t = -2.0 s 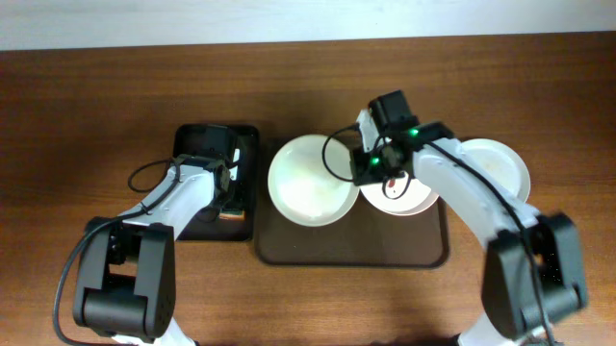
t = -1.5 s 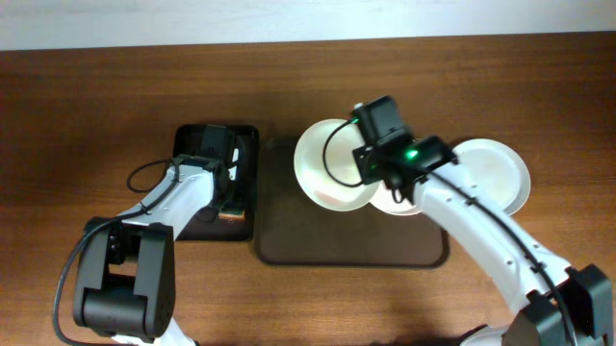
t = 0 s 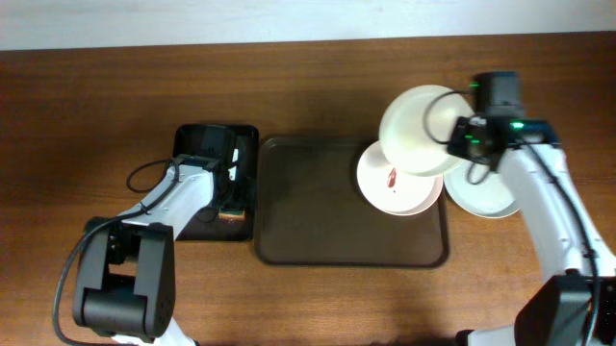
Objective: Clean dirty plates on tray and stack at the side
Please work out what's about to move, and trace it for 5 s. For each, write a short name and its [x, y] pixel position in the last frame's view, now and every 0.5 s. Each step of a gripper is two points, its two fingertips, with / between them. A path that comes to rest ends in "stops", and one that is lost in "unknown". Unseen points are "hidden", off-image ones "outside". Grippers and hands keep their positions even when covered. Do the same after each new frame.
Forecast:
cream white plate: [426, 131] [462, 152] [484, 164] stops
pinkish white plate: [400, 176] [400, 176] [398, 177] [391, 179] [384, 181] [370, 187] [356, 194] [346, 198] stops
pale greyish white plate: [486, 178] [485, 172] [485, 169] stops
green and orange sponge: [233, 198] [233, 198] [233, 198] [233, 198] [233, 198] [233, 195] [233, 192] [233, 189] [225, 151] [217, 113] [212, 90]
robot's left gripper: [214, 203]/[252, 202] [214, 203]/[252, 202] [214, 203]/[252, 202] [214, 203]/[252, 202] [214, 203]/[252, 202] [218, 192]/[252, 191] [237, 178]/[237, 178] [228, 192]/[243, 191] [231, 179]/[231, 179] [218, 121]/[218, 121] [210, 101]/[210, 101]
robot's right gripper: [473, 146]/[473, 146] [529, 184]/[531, 186] [463, 183]/[482, 197] [429, 195]/[451, 206] [413, 205]/[415, 206] [385, 205]/[387, 205] stops

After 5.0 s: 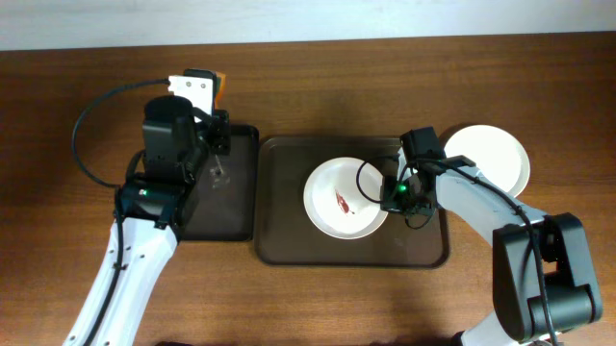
green and orange sponge: [212, 90] [209, 83] [209, 83] [218, 115] [238, 183] [304, 174] [353, 189] [347, 195] [327, 173] [265, 181] [236, 189]
robot's left gripper: [210, 101]/[210, 101] [206, 95]/[206, 95] [206, 96]/[206, 96] [215, 138]/[215, 138] [238, 183]/[238, 183] [301, 167]/[301, 167] [363, 194]/[363, 194] [355, 206]/[355, 206] [327, 176]/[327, 176] [237, 175]/[237, 175] [220, 199]/[246, 198]

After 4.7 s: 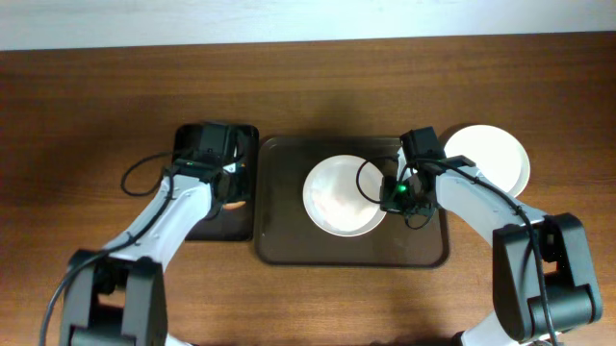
pinkish white plate: [346, 196] [346, 196] [346, 196] [346, 199] [363, 179] [380, 161] [396, 152] [412, 144] [479, 162] [488, 162] [489, 162]
robot's left gripper: [234, 190]/[234, 190] [223, 193]/[243, 191] [221, 189]/[245, 188] [232, 206]/[238, 206] [218, 207]/[251, 206] [217, 207]/[252, 206] [217, 207]/[252, 205] [217, 207]/[252, 205] [217, 207]/[252, 205] [212, 200]/[255, 199] [205, 186]/[251, 182]
robot's right gripper: [384, 205]/[386, 206] [384, 205]/[386, 206] [384, 206]/[386, 206] [386, 207]/[386, 207] [402, 175]/[402, 175] [424, 154]/[425, 154] [422, 136]/[422, 136] [453, 143]/[453, 143] [523, 177]/[524, 177] [472, 162]/[496, 177] [391, 183]/[433, 182]

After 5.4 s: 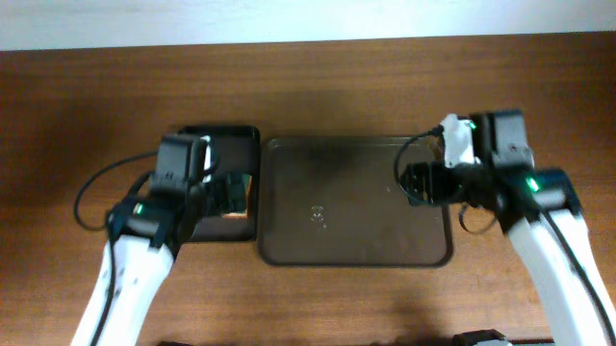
robot's left gripper: [189, 191]/[240, 186] [166, 212]/[221, 208] [166, 212]/[222, 208] [167, 212]/[222, 208] [167, 213]/[222, 208] [167, 213]/[222, 209] [167, 213]/[222, 209] [153, 215]/[208, 207] [153, 215]/[202, 208] [167, 217]/[220, 220] [168, 217]/[220, 221]
robot's right gripper: [404, 180]/[451, 174] [429, 216]/[482, 205] [430, 216]/[484, 205] [448, 218]/[509, 205] [431, 205]/[487, 195] [423, 215]/[474, 205] stops

